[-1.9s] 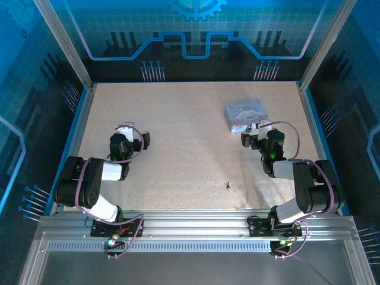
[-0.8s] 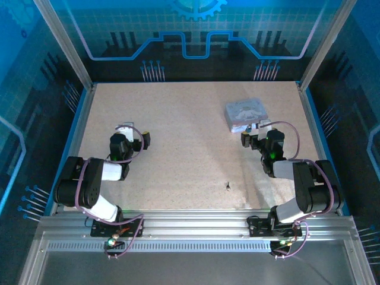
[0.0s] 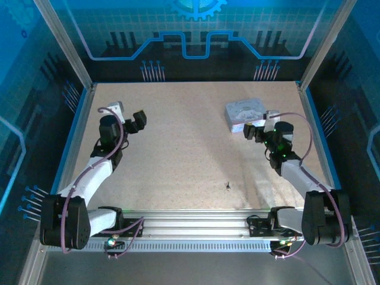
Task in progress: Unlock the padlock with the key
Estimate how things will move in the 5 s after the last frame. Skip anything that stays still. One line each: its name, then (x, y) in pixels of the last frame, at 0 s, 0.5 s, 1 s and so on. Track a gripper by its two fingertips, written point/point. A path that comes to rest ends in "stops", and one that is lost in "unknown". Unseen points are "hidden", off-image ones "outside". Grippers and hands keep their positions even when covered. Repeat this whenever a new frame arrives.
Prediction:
light blue tin box: (246, 115) (246, 115) (246, 115) (246, 115) (239, 119) (229, 131) (216, 141) (206, 145) (200, 148) stops
small blue padlock: (249, 128) (249, 128) (249, 128) (249, 128) (242, 132) (230, 145) (215, 156) (204, 160) (196, 162) stops
robot's left gripper: (121, 117)/(140, 112) (160, 124)/(177, 119) (187, 124)/(202, 119) (190, 125)/(205, 120) (188, 127)/(203, 122) (177, 134)/(193, 129) (170, 143)/(186, 139) (169, 150)/(184, 145) (171, 155)/(186, 150) (178, 163)/(193, 159) (177, 164)/(192, 159)
robot's right gripper: (248, 124)/(268, 123) (254, 112)/(272, 115) (252, 104)/(267, 108) (251, 105)/(262, 107) (247, 112)/(255, 114) (238, 126)/(246, 128) (223, 140)/(233, 143) (211, 149)/(221, 150) (223, 154)/(236, 155) (229, 184)/(239, 184) (228, 189)/(235, 189)

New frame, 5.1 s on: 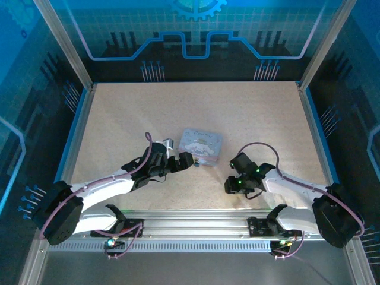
small metal key: hidden hidden hidden (224, 180) (219, 176) (205, 167) (197, 165) stops
robot's left gripper: (177, 163)/(192, 159) (177, 163)/(192, 158) (175, 164)/(191, 159) (176, 166)/(189, 158) (186, 167)/(193, 153) (197, 170)/(200, 154) (199, 169)/(199, 156) (200, 165)/(198, 156) (198, 164)/(198, 159) (198, 162)/(198, 161) (197, 161)/(197, 161)
robot's right gripper: (228, 189)/(234, 189) (228, 188)/(232, 188) (229, 187)/(229, 187) (227, 182)/(227, 182) (222, 175)/(223, 175) (206, 163)/(206, 163) (198, 163)/(198, 163) (198, 164)/(198, 164) (199, 164)/(199, 164) (200, 163)/(200, 163) (204, 164)/(206, 163)

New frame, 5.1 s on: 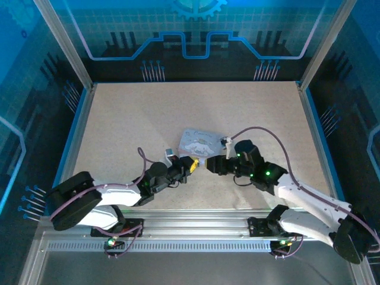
small metal key: (198, 164) (198, 157) (198, 159) (196, 159) (195, 158) (201, 157) (209, 156) (211, 153) (207, 149) (206, 149) (204, 151)
robot's left gripper: (196, 160)/(196, 159) (198, 151)/(198, 150) (198, 151)/(198, 151) (197, 151)/(197, 151) (196, 151)/(196, 151) (195, 151)/(196, 151) (178, 156)/(189, 156) (175, 166)/(189, 166) (179, 170)/(193, 172) (184, 168)/(197, 169) (186, 166)/(198, 168)
robot's right gripper: (206, 162)/(210, 161) (206, 159)/(209, 158) (201, 161)/(203, 159) (196, 161)/(198, 160) (195, 160)/(196, 160) (197, 160)/(197, 160) (210, 157)/(210, 157) (213, 152)/(213, 152) (209, 147)/(209, 147) (209, 150)/(209, 150) (205, 152)/(205, 152)

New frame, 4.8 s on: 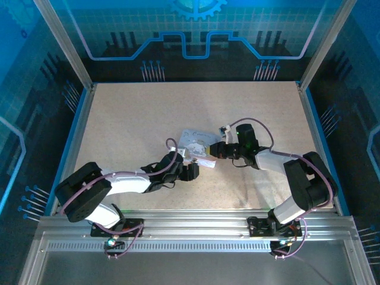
small metal key: (205, 150) (203, 151) (202, 151) (202, 151) (202, 151) (203, 151) (206, 162) (208, 170) (207, 171) (205, 170) (204, 169)
robot's left gripper: (185, 167)/(197, 169) (187, 166)/(198, 168) (188, 163)/(198, 165) (192, 164)/(199, 165) (193, 164)/(199, 164) (195, 164)/(199, 164) (195, 165)/(198, 165) stops
robot's right gripper: (207, 151)/(207, 151) (205, 152)/(205, 152) (205, 152)/(205, 152) (205, 152)/(205, 152) (204, 152)/(204, 152) (204, 153)/(204, 153) (208, 161)/(208, 161) (212, 175)/(212, 175) (210, 175)/(210, 175) (208, 173)/(208, 173) (207, 171)/(207, 171)

